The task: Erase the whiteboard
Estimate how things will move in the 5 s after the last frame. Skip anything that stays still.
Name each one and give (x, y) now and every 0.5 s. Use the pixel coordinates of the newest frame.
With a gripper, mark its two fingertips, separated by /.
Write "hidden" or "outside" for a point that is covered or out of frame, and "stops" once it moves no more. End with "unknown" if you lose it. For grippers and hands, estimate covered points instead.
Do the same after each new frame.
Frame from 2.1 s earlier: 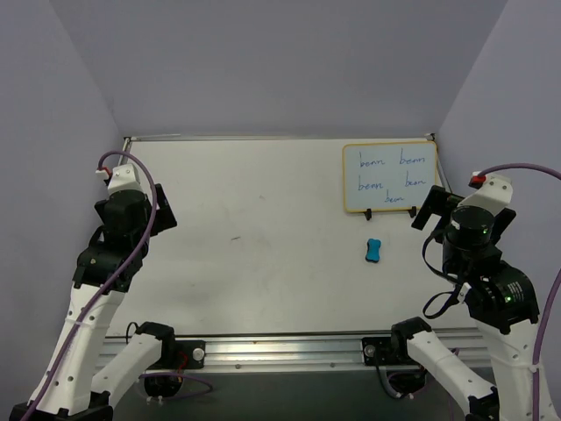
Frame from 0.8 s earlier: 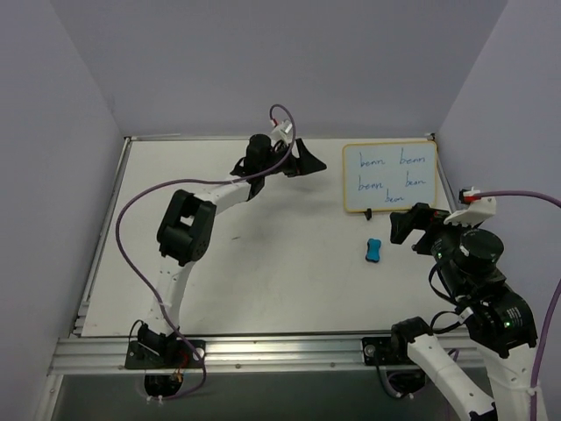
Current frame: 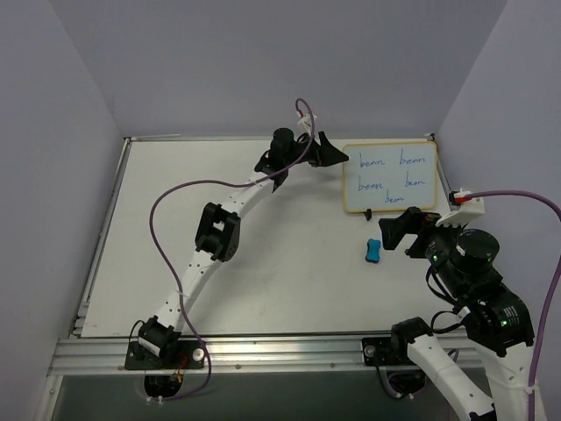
yellow-framed whiteboard: (389, 177) (389, 177) (389, 177) (389, 177) (389, 177) (390, 176) (388, 177) (382, 174) (380, 172) (381, 164) (364, 144)
robot's left gripper: (338, 156)/(348, 157) (339, 158)/(351, 158) (346, 162)/(354, 162) (348, 167)/(354, 167) (352, 169)/(356, 169) (358, 171)/(358, 171) (355, 172)/(355, 172) (349, 169)/(349, 169) (347, 168)/(347, 168) (346, 162)/(346, 162) (333, 139)/(333, 139)
robot's right gripper: (381, 220)/(414, 222) (381, 224)/(415, 225) (383, 230)/(417, 230) (385, 233)/(418, 234) (386, 236)/(419, 236) (386, 238)/(420, 238) (386, 238)/(419, 238) (386, 238)/(419, 239) (386, 239)/(419, 240) (385, 239)/(418, 240) (389, 233)/(422, 236)

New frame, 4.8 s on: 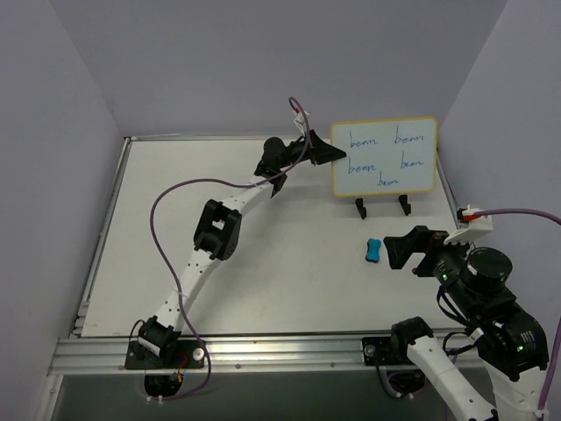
yellow-framed whiteboard: (384, 156) (341, 129) (295, 170) (260, 220) (254, 257) (255, 262) (254, 262) (257, 261) (255, 259) stops
blue bone-shaped eraser: (373, 251) (373, 251) (373, 251) (373, 251) (373, 251) (373, 251) (370, 249) (302, 241) (252, 239) (230, 237) (246, 230)
robot's left gripper: (345, 152)/(345, 152) (306, 128)/(306, 128) (265, 169)/(265, 169) (231, 220)/(231, 220) (225, 257)/(225, 257) (226, 262)/(226, 262) (225, 262)/(226, 262) (227, 260)/(228, 260) stops
robot's right gripper: (386, 238)/(419, 240) (385, 227)/(418, 231) (368, 211)/(400, 217) (362, 219)/(389, 225) (367, 239)/(385, 244) (368, 247)/(378, 249) (369, 246)/(374, 247) (316, 231)/(321, 230) (236, 240)/(241, 239) (226, 235)/(231, 233) (244, 228)/(248, 226)

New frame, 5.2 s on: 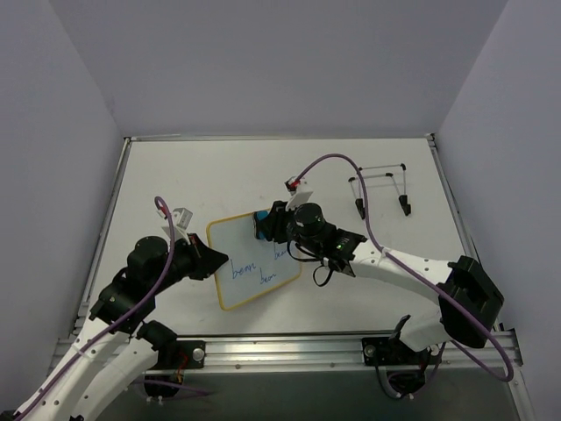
yellow-framed whiteboard: (255, 256) (253, 257) (254, 257) (254, 256) (253, 256) (251, 255) (249, 251) (249, 249) (248, 247) (246, 243) (249, 242)
blue bone-shaped eraser: (261, 225) (230, 232) (224, 231) (252, 219) (276, 215) (269, 223) (269, 225) (278, 222) (272, 228) (249, 240) (259, 236)
robot's right gripper: (258, 223)/(263, 222) (215, 234)/(220, 232) (215, 231)/(220, 229) (252, 215)/(256, 215) (275, 213)/(279, 213) (261, 224)/(265, 223) (262, 223)/(266, 222) (278, 218)/(282, 218) (268, 226)/(272, 226) (240, 241)/(244, 240) (266, 232)/(270, 231)

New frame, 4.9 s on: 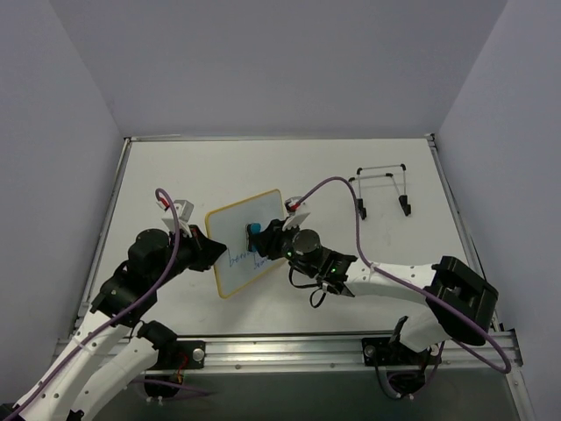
yellow-framed whiteboard: (249, 242) (251, 240) (252, 239) (251, 236) (252, 235) (252, 234) (251, 234) (253, 230) (254, 230) stops
blue bone-shaped eraser: (253, 238) (275, 233) (288, 230) (264, 231) (258, 227) (289, 228) (287, 234) (258, 246) (245, 245) (243, 241) (254, 230)
robot's left gripper: (226, 247)/(226, 247) (229, 246)/(230, 246) (230, 244)/(231, 244) (230, 242)/(231, 242) (231, 240)/(232, 240) (231, 240)/(232, 240) (232, 240)/(232, 240) (233, 237)/(233, 237) (235, 236)/(236, 236) (236, 236)/(237, 236) (238, 240)/(239, 240)
robot's right gripper: (251, 235)/(256, 234) (281, 229)/(285, 229) (283, 227)/(287, 227) (259, 230)/(263, 229) (257, 225)/(261, 224) (285, 226)/(288, 226) (287, 230)/(290, 231) (253, 245)/(257, 244) (241, 244)/(245, 243) (239, 237)/(244, 237) (251, 217)/(256, 218)

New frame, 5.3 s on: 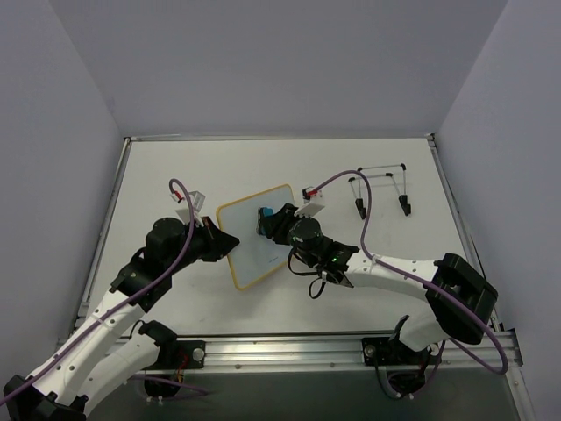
yellow-framed whiteboard: (259, 236) (257, 236) (262, 238) (267, 240) (267, 246) (268, 251) (268, 253) (267, 253) (264, 247) (292, 206) (331, 166)
blue bone-shaped eraser: (265, 222) (251, 229) (274, 245) (297, 258) (313, 254) (330, 250) (338, 265) (339, 269) stops
robot's left gripper: (239, 241)/(239, 241) (237, 243)/(238, 243) (241, 245)/(241, 245) (243, 245)/(244, 245) (242, 246)/(242, 246) (240, 256)/(241, 256) (239, 255)/(240, 255) (238, 255)/(239, 255) (238, 250)/(239, 250) (249, 223)/(249, 223) (299, 168)/(299, 168)
robot's right gripper: (262, 219)/(266, 220) (248, 228)/(252, 228) (270, 258)/(274, 257) (293, 254)/(297, 255) (307, 240)/(311, 241) (329, 231)/(334, 232) (335, 262)/(340, 262) (331, 267)/(342, 268) (330, 252)/(350, 254) (352, 232)/(374, 237) (369, 227)/(396, 234)

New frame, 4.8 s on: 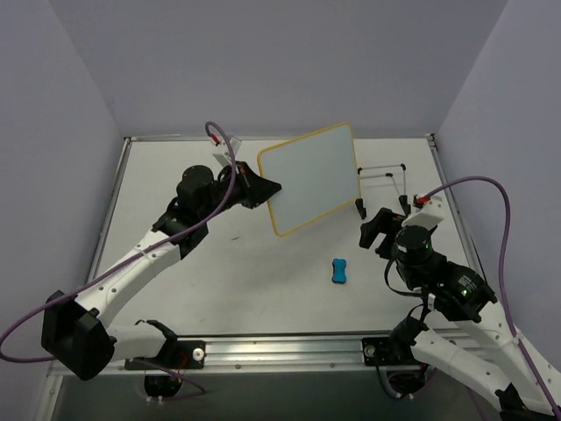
yellow-framed whiteboard: (310, 180) (362, 146) (380, 159) (387, 165) (386, 172) (383, 174) (379, 177) stops
robot's left gripper: (280, 185)/(280, 185) (327, 152)/(327, 152) (346, 162)/(346, 162) (353, 163)/(353, 163) (352, 171)/(352, 171) (351, 171)/(351, 171) (345, 175)/(346, 175) (342, 175)/(346, 178) (340, 174)/(350, 180) (314, 169)/(327, 172) (274, 161)/(295, 157)
robot's right gripper: (364, 226)/(390, 233) (381, 223)/(410, 233) (393, 224)/(423, 234) (393, 226)/(423, 236) (391, 226)/(421, 236) (391, 227)/(421, 236) (387, 226)/(417, 236) (388, 227)/(418, 236) (387, 227)/(417, 236) (385, 228)/(418, 236) (380, 217)/(417, 226)

